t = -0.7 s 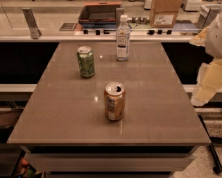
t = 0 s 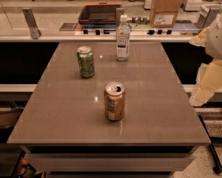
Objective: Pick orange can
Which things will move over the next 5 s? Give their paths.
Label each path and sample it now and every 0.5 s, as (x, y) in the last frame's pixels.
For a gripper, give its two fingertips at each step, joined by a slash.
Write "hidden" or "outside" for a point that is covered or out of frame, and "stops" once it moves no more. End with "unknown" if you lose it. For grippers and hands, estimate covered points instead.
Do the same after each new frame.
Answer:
robot gripper: (193, 103)/(190, 42) (175, 107)/(177, 48) (156, 109)/(161, 54) (136, 111)/(143, 59) (117, 113)/(128, 63) (103, 117)/(119, 67) (99, 122)/(116, 73) (98, 116)/(112, 79) (98, 110)/(108, 84) (97, 107)/(106, 84) (97, 106)/(105, 85)

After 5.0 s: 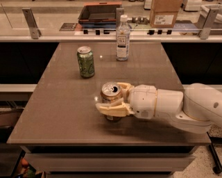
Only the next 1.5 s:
orange can: (112, 102) (114, 94) (117, 86) (119, 81)
robot gripper: (97, 106)/(105, 85) (99, 98)/(107, 76) (100, 91)/(110, 68) (102, 86)/(112, 62)

